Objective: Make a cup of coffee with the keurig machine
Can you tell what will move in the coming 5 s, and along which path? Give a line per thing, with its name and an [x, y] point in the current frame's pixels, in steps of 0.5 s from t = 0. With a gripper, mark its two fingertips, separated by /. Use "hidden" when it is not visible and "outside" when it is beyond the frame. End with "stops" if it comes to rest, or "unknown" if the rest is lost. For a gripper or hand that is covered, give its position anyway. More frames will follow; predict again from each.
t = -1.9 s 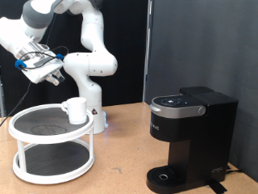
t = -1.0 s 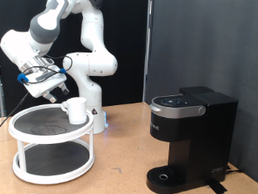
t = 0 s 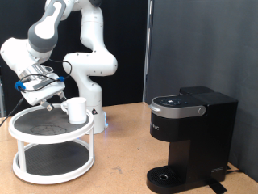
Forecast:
white mug: [76, 110] [76, 110] [75, 111] [73, 111] [72, 103] [75, 96] [86, 98] [105, 107] [117, 111] [120, 116] [122, 126]
gripper: [64, 103]/[54, 109] [66, 104]/[56, 110] [64, 105]/[59, 108] [61, 107]/[61, 107] [60, 99]/[60, 99] [59, 90]/[59, 90] [73, 94]/[73, 94] [90, 101]/[90, 101] [106, 105]/[106, 105] [107, 108]/[107, 108] [108, 119]/[108, 119]

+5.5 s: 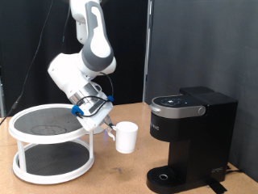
white mug: [125, 137] [131, 145] [142, 149] [147, 152] [152, 156] [156, 159] [164, 163] [166, 165] stops
gripper: [112, 129]/[112, 129] [118, 137]/[118, 137] [129, 141]/[129, 141] [138, 141]/[138, 141] [141, 143]/[141, 143] [143, 150]/[143, 150] [151, 154]/[151, 154] [153, 156]/[153, 157] [145, 151]/[144, 158] [136, 139]/[134, 149] [138, 130]/[138, 140]

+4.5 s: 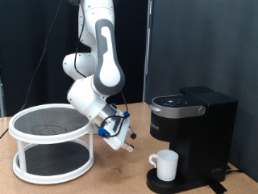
gripper: [136, 139]/[134, 149] [138, 130]/[138, 140] [142, 114]/[144, 121] [144, 105]/[147, 111] [149, 89]/[155, 91] [152, 69]/[157, 68] [153, 61]/[158, 59] [154, 59]/[162, 55] [155, 60]/[166, 56] [162, 56]/[175, 54] [165, 61]/[177, 62]

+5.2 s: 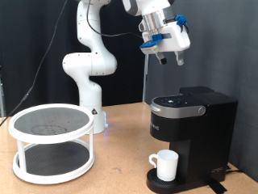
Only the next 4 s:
gripper: [166, 64]/[178, 64] [164, 68]/[178, 69] [165, 74]/[177, 76] [169, 80]/[170, 81] [168, 90]/[168, 90] [167, 97]/[167, 97] [167, 100]/[167, 100] [171, 94]/[171, 94] [170, 82]/[170, 82]

